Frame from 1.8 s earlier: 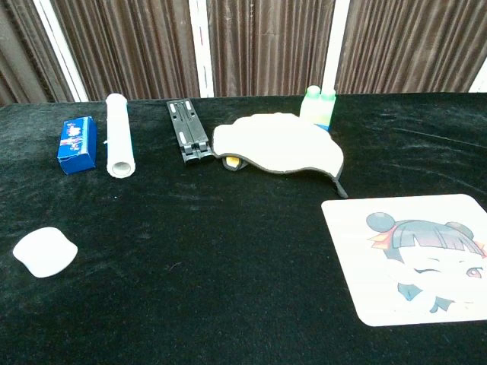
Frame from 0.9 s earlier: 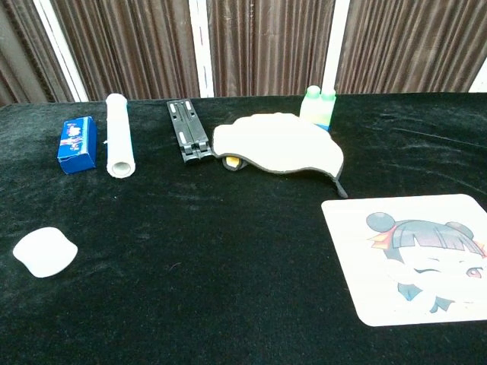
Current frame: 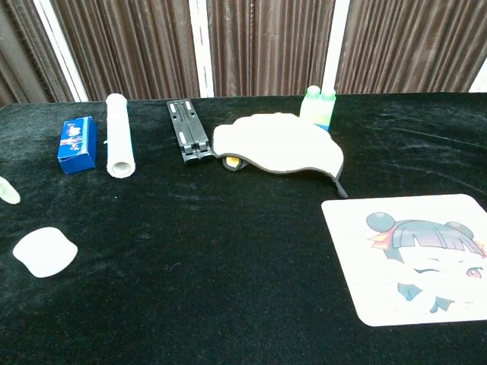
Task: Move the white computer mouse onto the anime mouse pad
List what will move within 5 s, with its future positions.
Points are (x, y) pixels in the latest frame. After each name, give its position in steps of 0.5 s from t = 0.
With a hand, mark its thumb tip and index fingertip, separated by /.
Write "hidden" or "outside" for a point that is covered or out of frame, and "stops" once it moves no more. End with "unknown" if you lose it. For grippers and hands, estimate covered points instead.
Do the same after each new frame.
white computer mouse: (45, 252) (45, 252) (45, 252) (44, 253) (55, 239) (114, 202) (202, 185) (268, 199) (293, 215) stops
left hand: (0, 259)/(17, 201) (0, 261)/(52, 203) (14, 268)/(60, 219) (25, 273)/(64, 233) (37, 257)/(73, 220) (97, 219)/(131, 184) (186, 199)/(217, 170) (254, 211)/(282, 183) (275, 219)/(290, 194) (199, 190)/(230, 134) (128, 167)/(189, 77)

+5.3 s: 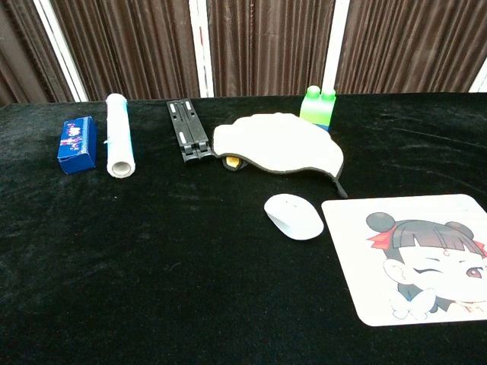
white computer mouse: (294, 217) (294, 217) (294, 217) (294, 217) (294, 217) (294, 217) (300, 208) (305, 203) (339, 184) (407, 191) (431, 207)
right hand: outside (411, 193)/(384, 92) (313, 213)/(305, 124) (300, 232)/(301, 153) (288, 242)/(296, 168) (284, 235)/(295, 162) (300, 229)/(307, 187) (307, 225)/(315, 185) (343, 209)/(353, 166) (407, 217)/(421, 174) (429, 233)/(447, 190)

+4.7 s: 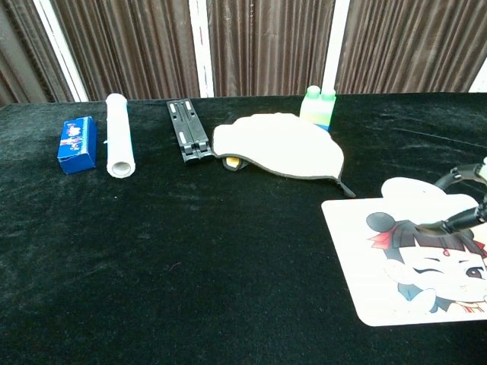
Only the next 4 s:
white computer mouse: (421, 202) (438, 210) (437, 240) (436, 240) (436, 241) (440, 241) (447, 242) stops
right hand: (417, 228)/(436, 186) (437, 236)/(454, 192) (447, 259)/(454, 204) (417, 246)/(422, 188) (399, 238)/(403, 179) (403, 234)/(406, 178) (407, 222)/(410, 167) (436, 190)/(430, 129) (481, 154)/(464, 85)

